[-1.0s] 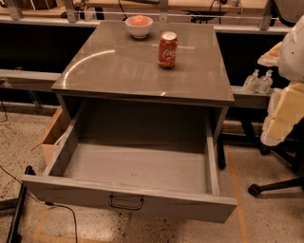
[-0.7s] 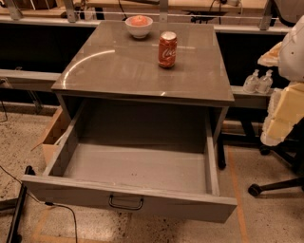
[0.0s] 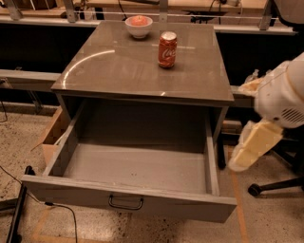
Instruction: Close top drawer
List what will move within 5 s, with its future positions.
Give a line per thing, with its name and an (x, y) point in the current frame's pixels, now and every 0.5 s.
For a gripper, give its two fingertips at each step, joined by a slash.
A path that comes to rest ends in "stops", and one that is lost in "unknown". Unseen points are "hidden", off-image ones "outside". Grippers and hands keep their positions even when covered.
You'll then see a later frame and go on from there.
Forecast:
grey top drawer: (135, 159) (135, 159) (135, 159) (135, 159) (135, 159) (135, 159) (135, 159) (136, 150) (138, 139) (140, 128) (141, 118)
white gripper with yellow fingers: (239, 89)/(233, 168) (212, 114)/(201, 176) (194, 144)/(185, 177) (187, 174)/(183, 187) (177, 191)/(176, 197) (169, 200)/(167, 205) (165, 204)/(163, 209) (165, 191)/(163, 196) (169, 173)/(167, 178) (176, 160)/(175, 164) (181, 148)/(179, 151)

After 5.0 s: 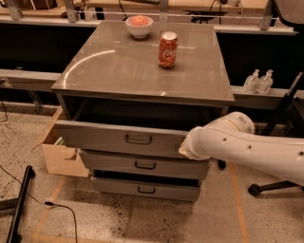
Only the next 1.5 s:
grey top drawer: (141, 118) (142, 112) stops
white gripper with yellow fingers: (181, 148)/(179, 151) (181, 140)/(180, 144) stops

